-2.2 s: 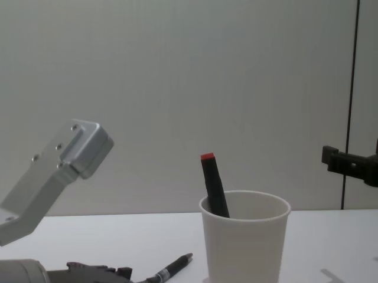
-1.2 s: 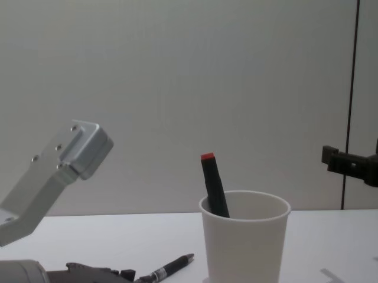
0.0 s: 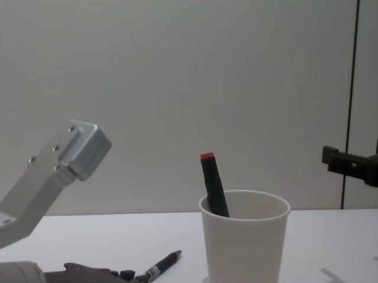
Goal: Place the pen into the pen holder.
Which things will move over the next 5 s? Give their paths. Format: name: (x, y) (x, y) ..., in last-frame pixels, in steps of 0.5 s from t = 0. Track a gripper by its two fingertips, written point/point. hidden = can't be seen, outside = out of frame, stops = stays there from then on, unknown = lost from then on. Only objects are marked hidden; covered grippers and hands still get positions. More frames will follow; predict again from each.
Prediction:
black ballpoint pen: (148, 277) (128, 234) (112, 163) (104, 116) (98, 75) (96, 64) (95, 61) (94, 60) (94, 60) (94, 40) hidden
left gripper: (129, 281)/(144, 282) (111, 239)/(125, 244) (93, 170)/(108, 174) (84, 123)/(100, 127) (76, 83)/(94, 86) (74, 72)/(92, 75) (74, 68)/(91, 72) (73, 67)/(91, 70) (73, 67)/(91, 70) (72, 50)/(90, 53) outside
right gripper: (327, 158)/(377, 150) (327, 158)/(377, 150) (327, 158)/(377, 150) (323, 153)/(375, 147) (318, 147)/(371, 142) (303, 97)/(353, 90) (286, 35)/(331, 26) outside outside outside outside

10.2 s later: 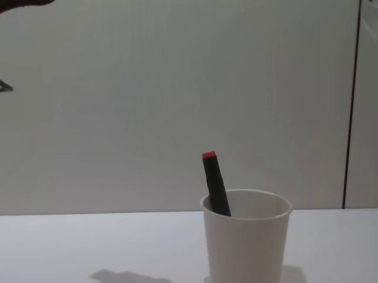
black ballpoint pen: hidden hidden hidden hidden hidden (216, 0) (222, 13) (229, 29) (237, 45) (243, 69) (249, 96)
right gripper: outside outside outside outside outside outside outside outside (222, 8)/(226, 11) (227, 31)/(231, 34) (233, 60)/(237, 62)

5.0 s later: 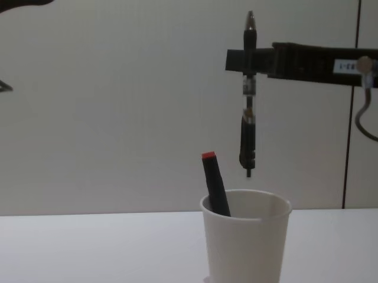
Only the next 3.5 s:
black ballpoint pen: (249, 96) (213, 199) (227, 235) stops
black marker with red end: (223, 224) (223, 224) (247, 227) stops
left gripper: outside outside outside outside (53, 0)/(123, 8) (81, 44)/(148, 58) (118, 104)/(177, 124) (132, 127)/(188, 148)
right gripper: (233, 60)/(237, 62) (224, 64)/(243, 65) (216, 65)/(250, 67) (241, 57)/(270, 59) (267, 49)/(289, 50) (292, 78)/(331, 78) (316, 130)/(368, 126) (327, 156)/(377, 148)

